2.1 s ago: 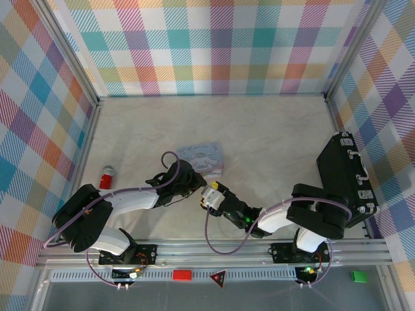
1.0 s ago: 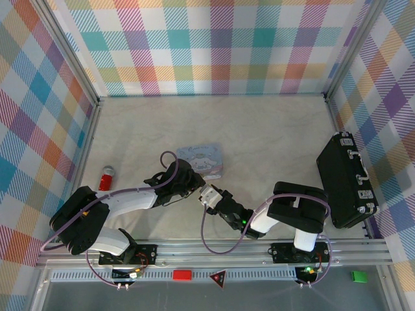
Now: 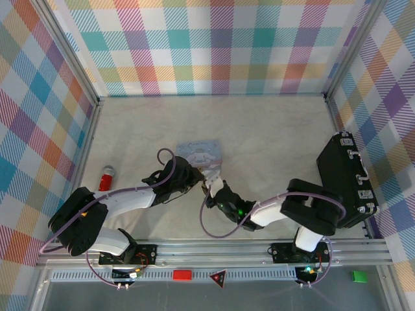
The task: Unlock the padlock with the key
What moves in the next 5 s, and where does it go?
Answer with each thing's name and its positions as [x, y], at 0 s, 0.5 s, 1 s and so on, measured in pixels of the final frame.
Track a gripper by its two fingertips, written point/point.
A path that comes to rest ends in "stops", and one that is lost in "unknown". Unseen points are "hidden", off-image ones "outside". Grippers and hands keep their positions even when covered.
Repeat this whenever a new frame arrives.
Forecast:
small silver key: hidden [205, 186] [205, 186] [204, 188] [201, 189] [199, 190] [199, 190] [198, 190] [197, 189] [198, 189] [200, 188]
robot's left gripper: [199, 176]/[200, 175] [200, 178]/[200, 177] [202, 178]/[202, 177] [201, 179]/[202, 178] [195, 183]/[199, 180] [176, 169]/[185, 165] [169, 159]/[182, 154] [172, 162]/[185, 158] [173, 162]/[186, 157] [169, 162]/[182, 156] [169, 165]/[181, 158]
robot's right gripper: [205, 182]/[205, 182] [207, 185]/[207, 185] [211, 185]/[217, 186] [212, 184]/[220, 186] [212, 182]/[220, 184] [207, 182]/[215, 183] [202, 183]/[210, 184] [198, 183]/[206, 182] [197, 182]/[202, 181] [198, 182]/[200, 182] [203, 180]/[204, 180]

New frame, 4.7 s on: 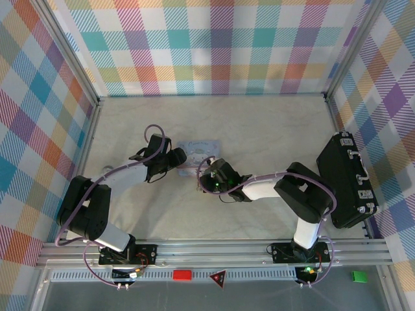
light blue cartoon tin box: [199, 158] [200, 158] [202, 157] [204, 157] [204, 157] [204, 157] [204, 157] [204, 157] [203, 157] [201, 154] [196, 148]
small black padlock: [200, 181] [202, 180] [207, 178] [210, 176] [212, 174] [213, 172] [214, 170] [215, 168] [220, 166] [231, 165] [243, 168]
small silver key: [198, 189] [201, 187] [205, 184] [207, 182] [209, 180] [209, 178] [210, 177] [211, 175] [216, 173] [228, 173] [242, 176]
robot's left gripper: [169, 163]/[181, 157] [171, 166]/[183, 159] [177, 170]/[189, 165] [185, 173]/[197, 169] [186, 174]/[197, 169] [186, 174]/[197, 169] [186, 174]/[198, 169] [186, 174]/[197, 169] [185, 174]/[196, 168] [179, 166]/[190, 160] [171, 154]/[183, 147]
robot's right gripper: [201, 182]/[202, 182] [205, 178]/[206, 179] [210, 176]/[211, 176] [214, 174]/[215, 175] [214, 174]/[214, 174] [213, 172]/[214, 173] [215, 170]/[215, 170] [217, 168]/[217, 169] [222, 165]/[222, 165] [232, 164]/[233, 164] [244, 167]/[245, 167]

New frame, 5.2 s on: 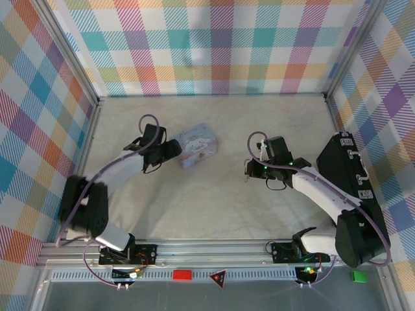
small black padlock: [247, 170] [249, 176] [248, 180] [251, 181] [255, 182] stops
small silver key: [246, 179] [249, 185] [248, 189] [251, 188] [255, 189] stops
robot's left gripper: [162, 157]/[177, 149] [142, 177]/[160, 171] [141, 175]/[159, 170] [138, 175]/[157, 170] [136, 175]/[155, 169] [132, 173]/[152, 166] [112, 156]/[135, 145] [110, 157]/[132, 149] [119, 155]/[141, 149] [127, 155]/[149, 152] [127, 154]/[149, 150]
robot's right gripper: [248, 169]/[249, 169] [249, 175]/[250, 175] [249, 181]/[250, 181] [252, 180]/[253, 180] [254, 179]/[259, 180] [256, 167]/[263, 167] [273, 142]/[296, 142] [272, 148]/[296, 146] [277, 153]/[301, 152] [273, 152]/[295, 150] [274, 150]/[295, 150]

